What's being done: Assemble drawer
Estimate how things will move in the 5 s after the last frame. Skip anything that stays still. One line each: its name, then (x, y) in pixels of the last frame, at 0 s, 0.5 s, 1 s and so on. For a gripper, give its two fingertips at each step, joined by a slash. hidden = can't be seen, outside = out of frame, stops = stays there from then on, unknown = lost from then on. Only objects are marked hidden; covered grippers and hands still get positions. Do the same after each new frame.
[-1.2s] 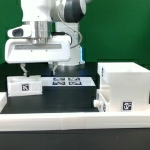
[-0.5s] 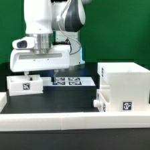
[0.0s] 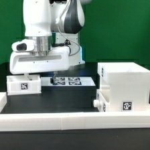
small white drawer with knob: (24, 85) (26, 84) (32, 84) (47, 81) (56, 81) (55, 82) (60, 83) (67, 85) (73, 87) (80, 88) (85, 89)
gripper: (32, 85)/(50, 83) (39, 85)/(45, 84) (43, 85)/(44, 85) (61, 81)/(62, 81) (69, 81)/(70, 80) (60, 81)/(61, 81) (60, 81)/(60, 80) (64, 81)/(64, 81) (65, 82)/(65, 82) (74, 85)/(74, 85) (75, 86)/(75, 85)

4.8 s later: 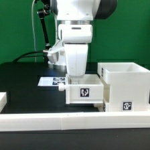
small white drawer with knob: (84, 89) (87, 89) (91, 89) (96, 89) (97, 89) (97, 89) (97, 89) (97, 89) (97, 89) (98, 89) (100, 89)
gripper: (74, 86)/(74, 85) (76, 85)/(76, 85) (79, 85)/(79, 85) (85, 86)/(85, 85) (86, 87)/(85, 84) (87, 77)/(85, 72) (66, 75)/(65, 69) (54, 79)/(53, 73) (62, 99)/(61, 89) (71, 99)/(69, 90) (84, 98)/(80, 89)

